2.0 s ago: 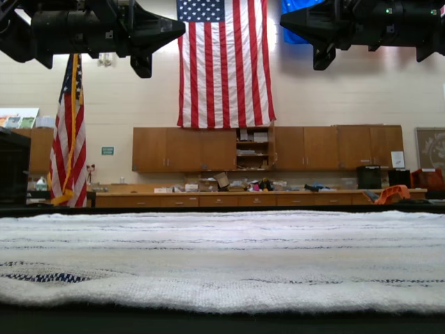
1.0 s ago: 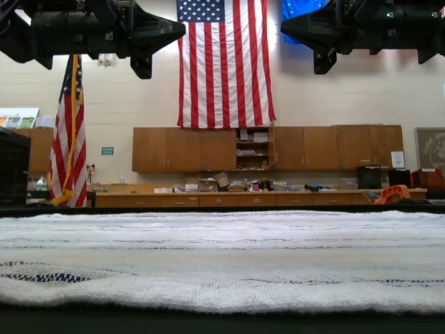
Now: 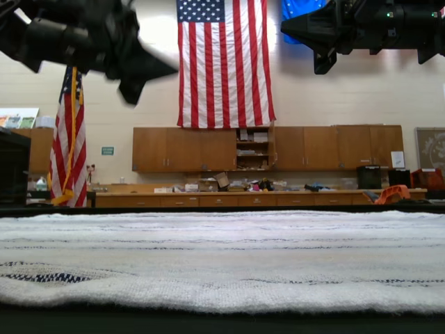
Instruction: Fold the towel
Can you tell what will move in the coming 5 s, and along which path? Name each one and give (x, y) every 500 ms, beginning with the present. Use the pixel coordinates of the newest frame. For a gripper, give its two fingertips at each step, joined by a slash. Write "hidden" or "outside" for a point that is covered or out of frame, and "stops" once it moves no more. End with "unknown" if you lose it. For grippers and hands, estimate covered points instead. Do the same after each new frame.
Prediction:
left gripper: (178, 70)/(177, 72) (117, 142)/(114, 145) (68, 171)/(64, 173) (49, 200)/(36, 201) (49, 213)/(29, 214) (48, 216)/(27, 216) (45, 219)/(24, 218) (44, 219)/(35, 219) (47, 215)/(41, 213) (94, 166)/(89, 165) (155, 149)/(150, 149)
right gripper: (282, 25)/(281, 29) (282, 40)/(282, 44) (283, 41)/(282, 45) (283, 41)/(282, 45) (283, 41)/(282, 45) (283, 41)/(282, 45) (283, 41)/(282, 45) (283, 41)/(282, 45) (283, 41)/(282, 45) (282, 40)/(282, 44) (282, 33)/(281, 37)

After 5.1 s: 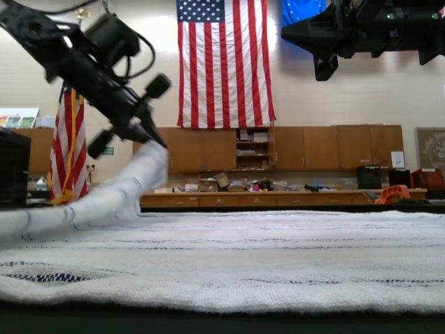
white towel with blue stripes: (218, 252) (215, 250) (212, 248) (207, 244) stops
left gripper: (168, 148)/(163, 148) (225, 152)/(219, 152) (275, 157)/(270, 158) (300, 171)/(295, 171) (315, 167)/(300, 180) (307, 153)/(284, 175) (269, 133)/(245, 151) (232, 123)/(208, 140) (203, 122)/(178, 139) (201, 126)/(178, 142) (202, 126)/(179, 142)
right gripper: (282, 31)/(281, 35) (285, 26)/(284, 30) (288, 20)/(287, 24) (290, 15)/(288, 20) (290, 14)/(289, 19) (292, 15)/(291, 20) (299, 18)/(297, 22) (298, 72)/(296, 72) (286, 150)/(284, 147) (252, 185)/(248, 181) (233, 191)/(230, 188)

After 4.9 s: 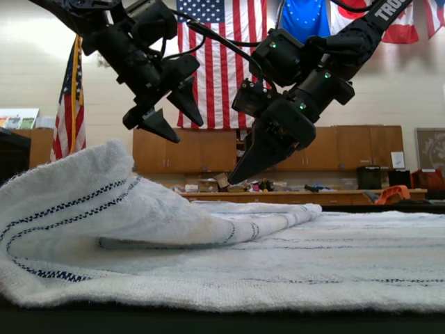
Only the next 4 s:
right gripper: (232, 183)/(229, 180) (237, 222)/(233, 219) (220, 209)/(216, 205) (227, 223)/(222, 219) (220, 216)/(216, 212) (225, 217)/(220, 212) (229, 217)/(224, 213) (233, 218)/(228, 213) (234, 218)/(229, 215)

